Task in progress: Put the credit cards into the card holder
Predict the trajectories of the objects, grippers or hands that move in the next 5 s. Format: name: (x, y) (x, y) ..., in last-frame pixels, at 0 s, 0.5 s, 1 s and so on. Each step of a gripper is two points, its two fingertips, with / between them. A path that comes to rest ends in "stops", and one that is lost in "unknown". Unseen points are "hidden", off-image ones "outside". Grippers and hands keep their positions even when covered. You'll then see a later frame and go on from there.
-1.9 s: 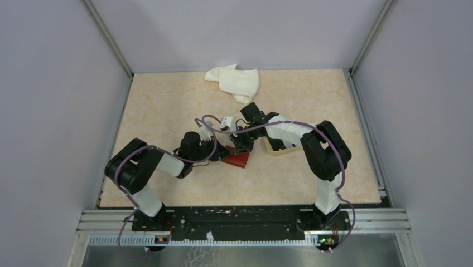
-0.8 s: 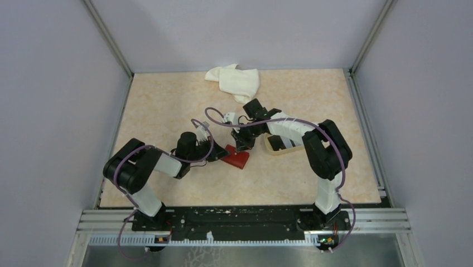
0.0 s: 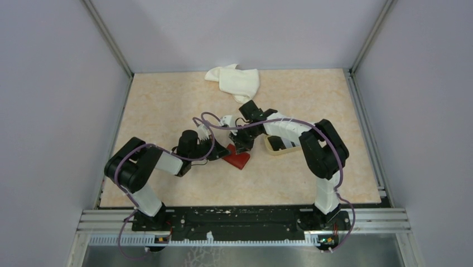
robot's right gripper: (237, 153)/(237, 153) (237, 153)/(237, 153) (236, 154)/(236, 154) (236, 154)/(236, 153) (236, 154)/(236, 154) (236, 156)/(236, 156) (233, 157)/(233, 157) (231, 165)/(230, 159) (237, 152)/(237, 140) (237, 152)/(238, 141) (239, 150)/(239, 146)

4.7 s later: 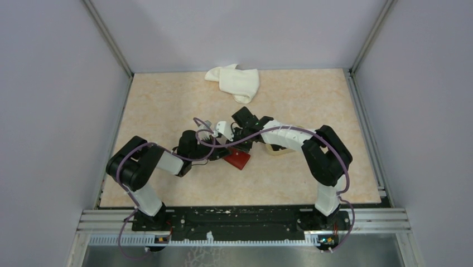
robot's left gripper: (231, 152)/(231, 152) (231, 152)/(231, 152) (231, 152)/(231, 152) (231, 152)/(231, 152) (231, 152)/(231, 152) (232, 152)/(232, 152) (232, 152)/(232, 152) (230, 148)/(231, 148) (216, 151)/(216, 151) (229, 163)/(229, 163) (217, 157)/(225, 157)
robot's right gripper: (239, 150)/(239, 146) (237, 149)/(238, 144) (238, 148)/(239, 145) (238, 146)/(238, 146) (238, 149)/(238, 149) (236, 152)/(236, 152) (235, 153)/(235, 153) (239, 159)/(239, 150) (252, 166)/(252, 166) (246, 150)/(246, 149) (252, 152)/(251, 135)

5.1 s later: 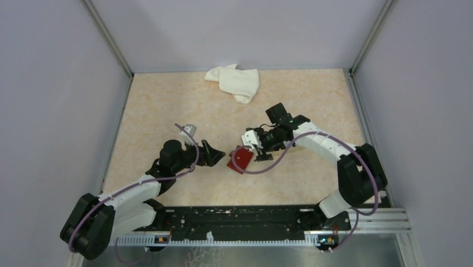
robot's left gripper: (211, 150)/(224, 153) (219, 151)/(225, 152) (217, 140)/(223, 144) (220, 139)/(226, 144) (227, 139)/(233, 145) (233, 147)/(236, 150) stops
robot's right gripper: (254, 160)/(248, 143) (254, 169)/(242, 155) (246, 162)/(242, 155) (246, 165)/(244, 156) (253, 167)/(250, 156) (254, 166)/(252, 155) stops

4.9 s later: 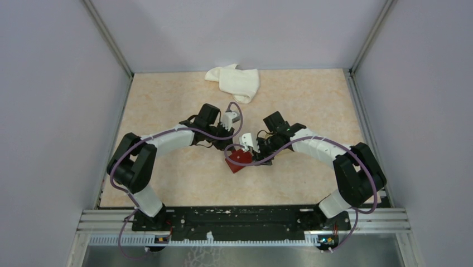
robot's left gripper: (233, 148)/(234, 149) (232, 149)/(233, 149) (233, 148)/(233, 148) (233, 149)/(233, 149) (233, 151)/(233, 151) (233, 154)/(233, 154) (233, 155)/(233, 155) (233, 157)/(233, 157) stops
robot's right gripper: (255, 164)/(253, 153) (255, 165)/(253, 154) (255, 164)/(253, 153) (254, 163)/(249, 152) (244, 158)/(243, 157) (247, 162)/(244, 156) (244, 163)/(241, 157) (244, 162)/(241, 157) (243, 162)/(241, 157) (244, 164)/(240, 155) (243, 163)/(239, 153)

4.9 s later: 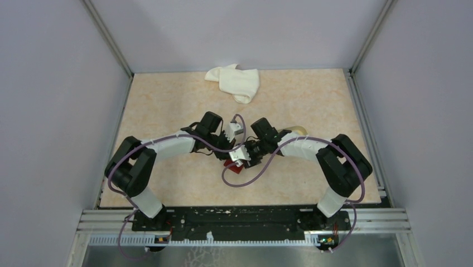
robot's right gripper: (244, 163)/(240, 153) (239, 157)/(238, 153) stops

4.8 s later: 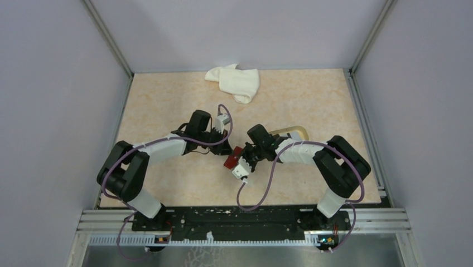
robot's left gripper: (234, 153)/(234, 153) (235, 157)/(235, 157) (236, 157)/(236, 157) (237, 156)/(237, 156) (237, 156)/(237, 156) (236, 157)/(236, 157) (237, 158)/(237, 158) (237, 159)/(237, 159) (224, 141)/(231, 144) (214, 144)/(224, 151) (202, 130)/(212, 139)
robot's right gripper: (238, 157)/(237, 157) (238, 157)/(237, 157) (238, 157)/(238, 157) (239, 157)/(239, 157) (238, 157)/(238, 157) (238, 158)/(238, 158) (238, 158)/(238, 158) (239, 158)/(238, 158) (245, 162)/(237, 149) (266, 128)/(279, 107) (278, 105)/(303, 94)

